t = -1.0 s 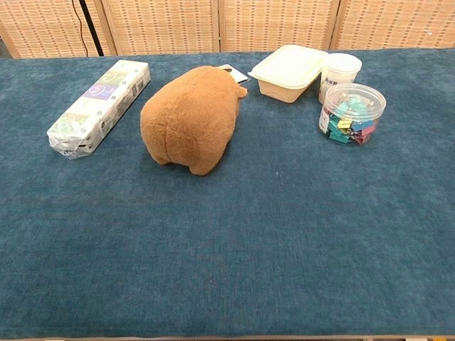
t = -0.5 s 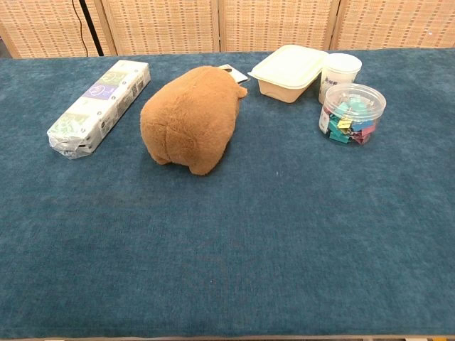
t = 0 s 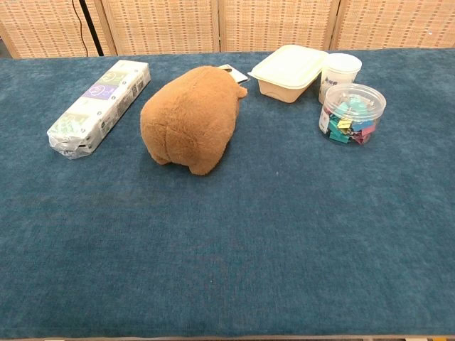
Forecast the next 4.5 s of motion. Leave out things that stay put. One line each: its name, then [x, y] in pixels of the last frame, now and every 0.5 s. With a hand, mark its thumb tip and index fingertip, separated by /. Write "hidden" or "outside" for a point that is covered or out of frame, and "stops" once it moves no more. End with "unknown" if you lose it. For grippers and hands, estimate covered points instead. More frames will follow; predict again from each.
five-fingered robot hand: outside outside [65, 31]/[47, 4] [187, 53]/[173, 22] [230, 70]/[209, 45] [245, 85]/[223, 57] [248, 88]/[226, 59] [243, 54]/[223, 23] [146, 19]/[128, 0] outside

